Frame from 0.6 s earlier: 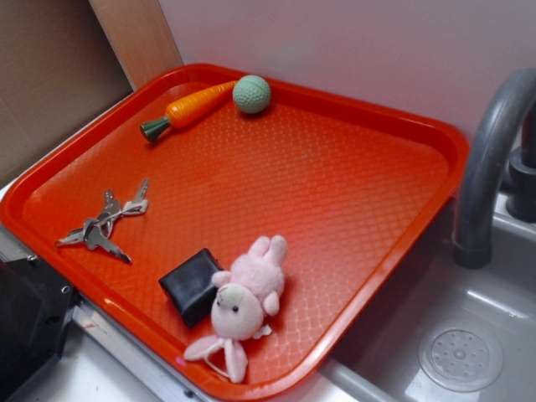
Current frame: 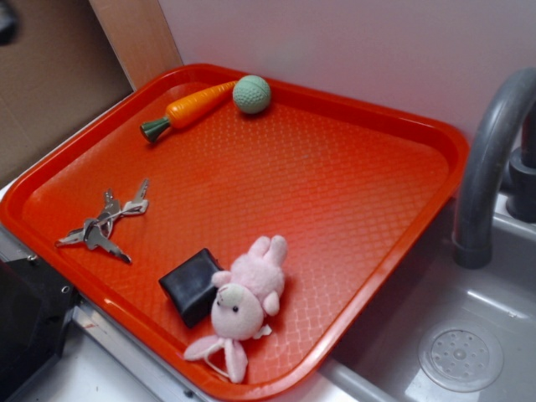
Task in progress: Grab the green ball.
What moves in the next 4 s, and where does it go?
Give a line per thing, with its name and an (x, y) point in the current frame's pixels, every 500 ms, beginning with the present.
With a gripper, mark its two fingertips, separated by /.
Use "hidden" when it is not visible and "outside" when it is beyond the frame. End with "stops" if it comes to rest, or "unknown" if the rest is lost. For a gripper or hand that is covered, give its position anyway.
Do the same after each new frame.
green dimpled ball: (251, 94) (251, 94) (251, 94) (251, 94) (251, 94) (252, 92) (227, 79) (183, 50) hidden
orange toy carrot: (188, 111) (188, 111) (188, 111) (188, 111) (188, 111) (143, 113) (133, 107) stops
robot's right gripper: outside/(28, 40) (171, 63)/(207, 77) (189, 60)/(223, 75) (190, 61)/(224, 75) (245, 91)/(278, 113) (248, 94)/(279, 115) (234, 104)/(255, 119) (193, 41)/(218, 47) outside

